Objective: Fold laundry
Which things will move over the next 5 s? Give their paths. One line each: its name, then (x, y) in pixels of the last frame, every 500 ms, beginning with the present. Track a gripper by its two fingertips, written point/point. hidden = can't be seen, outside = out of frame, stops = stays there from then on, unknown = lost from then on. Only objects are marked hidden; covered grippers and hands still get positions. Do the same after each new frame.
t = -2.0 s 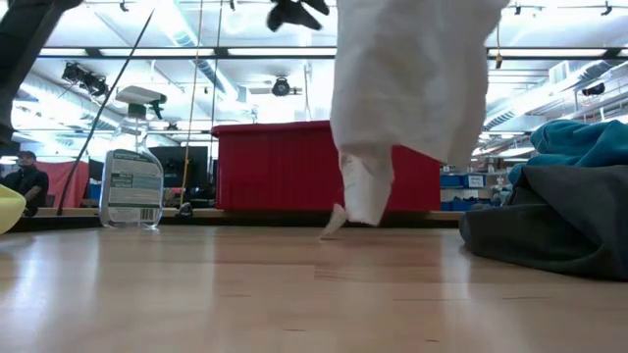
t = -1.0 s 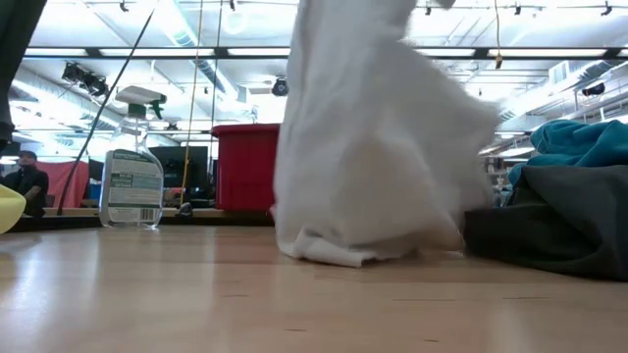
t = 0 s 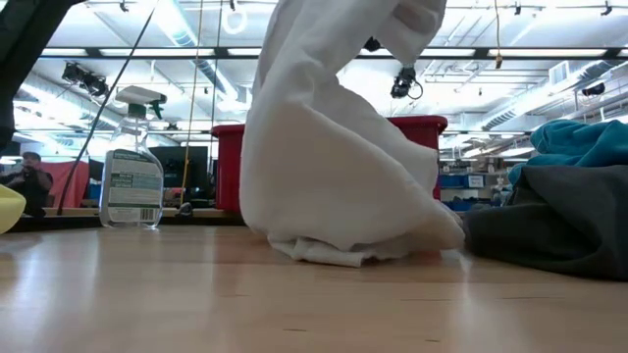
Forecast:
white shirt: (339, 152) (339, 152) (330, 157) (319, 164) (321, 150) (324, 131) (321, 149) (316, 193) (308, 207) (307, 207) (294, 209)
robot's left gripper: outside (322, 13)/(321, 10) (305, 44)/(304, 42) (303, 49)/(302, 47) (301, 67)/(302, 66) (305, 0)/outside (303, 79)/(305, 76) (311, 149)/(313, 147) (285, 191)/(292, 189) (285, 164)/(298, 156) (286, 189)/(293, 178)
robot's right gripper: outside (329, 3)/(328, 18) (342, 31)/(348, 52) (322, 51)/(333, 86) (335, 89)/(336, 89) (346, 18)/(347, 18) (387, 95)/(388, 97) (374, 161)/(375, 163) (372, 161)/(386, 174) (345, 191)/(361, 201) (334, 221)/(353, 232)

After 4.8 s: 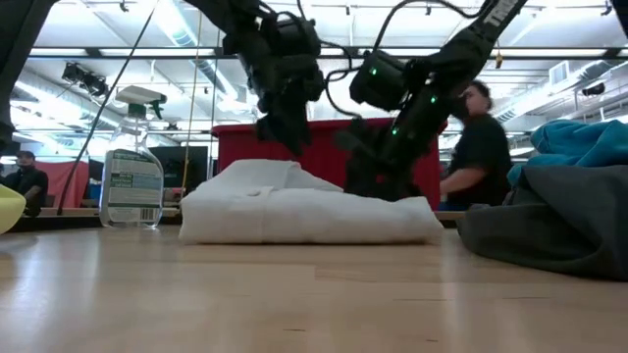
white shirt: (306, 208) (277, 210) (254, 211) (230, 212) (212, 213) (216, 213) (233, 212) (270, 192) (298, 182) (257, 206) (219, 191)
robot's left gripper: (301, 155)/(309, 144) (236, 238)/(243, 229) (197, 230)/(203, 218) (207, 173)/(216, 154) (143, 170)/(166, 150) (151, 229)/(189, 194) (188, 217)/(200, 199) (237, 173)/(238, 171) (243, 171)/(244, 170) (175, 197)/(175, 196) (68, 158)/(68, 155)
robot's right gripper: (339, 219)/(358, 228) (326, 178)/(346, 193) (315, 142)/(332, 164) (323, 168)/(343, 189) (330, 167)/(362, 199) (303, 199)/(338, 237) (285, 213)/(300, 231) (292, 172)/(294, 175) (323, 171)/(325, 174) (325, 165)/(341, 190) (322, 130)/(338, 158)

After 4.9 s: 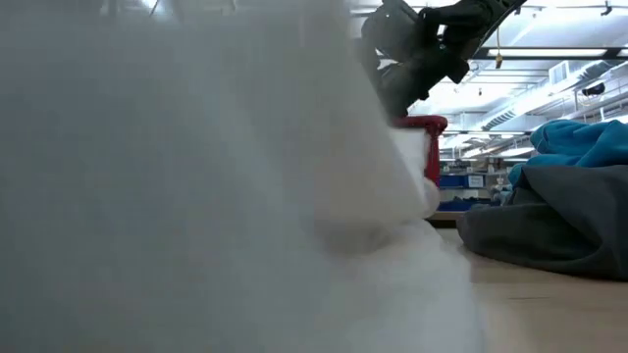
white shirt: (216, 191) (230, 191) (238, 191) (226, 201) (226, 201) (275, 186) (226, 218) (275, 230) (297, 235) (292, 228) (280, 216)
robot's left gripper: (68, 161)/(67, 159) (52, 146)/(58, 102) (192, 83)/(202, 31) (250, 83)/(256, 48) (234, 194)/(248, 166) (150, 189)/(177, 146) (255, 136)/(268, 104) (168, 214)/(194, 181) (94, 166)/(128, 110) (103, 206)/(137, 165) (91, 90)/outside
robot's right gripper: (322, 130)/(338, 159) (324, 123)/(337, 154) (329, 83)/(336, 119) (326, 60)/(329, 88) (337, 91)/(346, 112) (337, 82)/(342, 106) (335, 81)/(342, 105) (338, 88)/(345, 111) (340, 87)/(347, 112) (358, 111)/(365, 133) (359, 111)/(367, 134)

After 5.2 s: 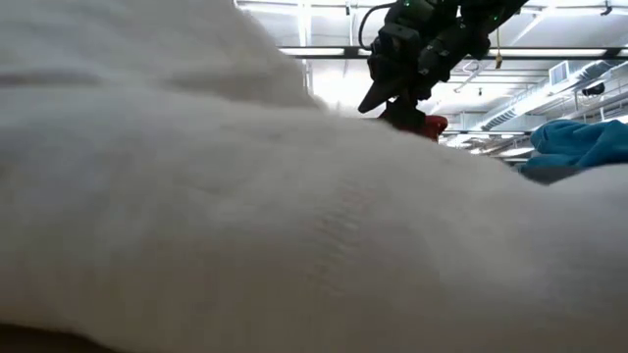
white shirt: (275, 211) (287, 223) (299, 235) stops
red plastic bin: (329, 165) (329, 165) (329, 165) (329, 165) (329, 165) (334, 169) (339, 172) stops
robot's left gripper: (167, 71)/outside outside/(42, 135) (180, 91)/(209, 20) (269, 69)/(283, 40) (277, 106)/(289, 87) (279, 146)/(292, 126) (295, 152)/(308, 130) (294, 115)/(307, 100) (289, 93)/(296, 76) (235, 104)/(246, 79) (186, 97)/(221, 56)
robot's right gripper: (359, 111)/(367, 134) (369, 123)/(377, 144) (355, 101)/(360, 123) (341, 45)/(349, 63) (357, 96)/(369, 106) (377, 115)/(390, 125) (374, 109)/(384, 118) (361, 51)/(359, 65) (364, 73)/(364, 83) (351, 55)/(350, 69) outside/(369, 15)

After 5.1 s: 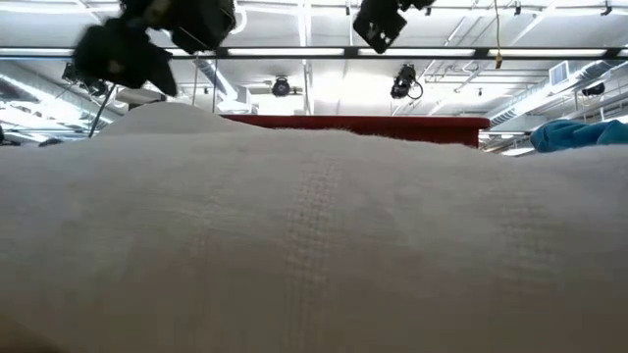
white shirt: (299, 235) (303, 237) (313, 236) (340, 212) (392, 167) (327, 47) hidden hidden hidden hidden hidden
red plastic bin: (339, 172) (339, 172) (339, 172) hidden (339, 172) (339, 172) (334, 172) (329, 172) stops
robot's left gripper: (172, 94)/(214, 45) (116, 180)/(173, 142) (193, 274)/(265, 229) (342, 262)/(352, 252) (322, 128)/(325, 124) (313, 20)/(315, 17) (302, 86)/(303, 85) (282, 182)/(285, 181) (262, 179)/(280, 169) (261, 126)/(284, 121) (274, 79)/(301, 66)
robot's right gripper: outside/(361, 15) (409, 86)/(394, 143) (401, 204)/(387, 254) (418, 245)/(410, 262) (357, 110)/(356, 120) (319, 6)/(319, 12) (320, 79)/(322, 81) (337, 163)/(347, 166) (337, 122)/(352, 130) (365, 63)/(374, 81) (449, 107)/(454, 125)

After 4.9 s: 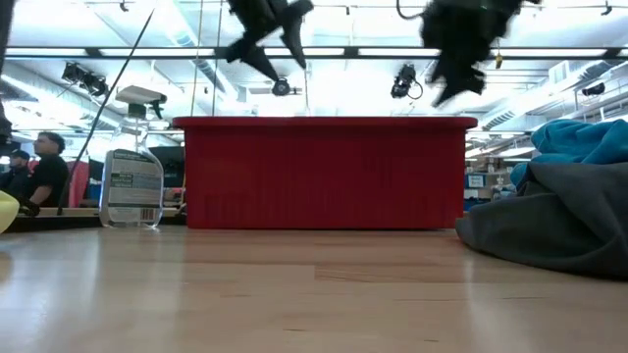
teal garment: (579, 152) (579, 152) (526, 154) (474, 156) (454, 151) (448, 146) (451, 144) (460, 140) (471, 135) hidden (300, 43)
dark gray garment: (559, 224) (559, 224) (512, 221) (466, 219) (451, 218) (447, 218) (451, 217) (462, 213) (437, 162) (358, 47) (293, 86)
robot's left gripper: (278, 83)/(304, 71) (258, 92)/(290, 75) (288, 67)/(326, 28) (255, 83)/(304, 44) (310, 141)/(366, 103) (327, 170)/(381, 135) (328, 232)/(384, 203) (399, 258)/(425, 239) (400, 138)/(410, 125) (346, 33)/(351, 22) (287, 69)/(291, 63)
robot's right gripper: (421, 83)/(429, 104) (546, 150)/(541, 169) outside/(594, 230) (426, 206)/(432, 225) (416, 128)/(426, 149) (504, 141)/(523, 176) (498, 188)/(530, 236) (461, 216)/(485, 252) (448, 134)/(454, 151) (373, 10)/(374, 25) (310, 52)/(312, 61)

